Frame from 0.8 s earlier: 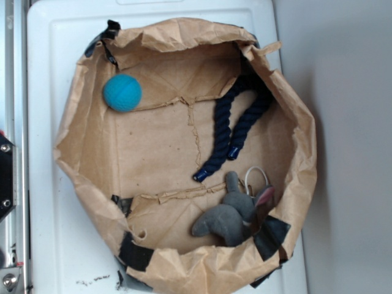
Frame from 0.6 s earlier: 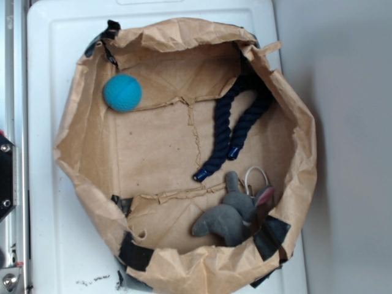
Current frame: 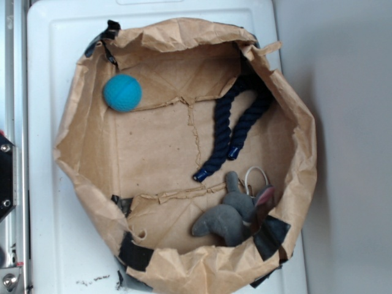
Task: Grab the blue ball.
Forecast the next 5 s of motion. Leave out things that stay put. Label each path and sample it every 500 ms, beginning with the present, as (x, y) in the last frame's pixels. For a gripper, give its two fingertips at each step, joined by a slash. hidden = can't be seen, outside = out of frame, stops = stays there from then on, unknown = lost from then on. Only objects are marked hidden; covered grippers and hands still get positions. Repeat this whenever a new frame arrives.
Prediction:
black robot gripper: outside outside outside (131, 158)/(144, 107) (159, 139)/(176, 92) (187, 120)/(208, 77) (162, 109)/(180, 66) (133, 103)/(147, 60) (142, 110)/(152, 70) (140, 111)/(151, 70) (132, 98)/(146, 56)

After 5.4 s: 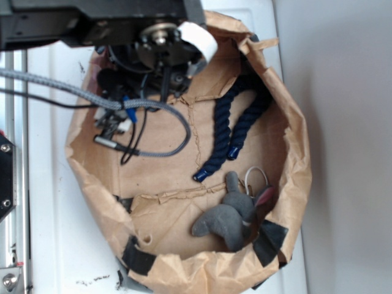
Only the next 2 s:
black robot gripper: (126, 86)/(142, 43) (123, 91)/(139, 49) (118, 105)/(131, 64) (116, 111)/(126, 72) (116, 110)/(124, 75)

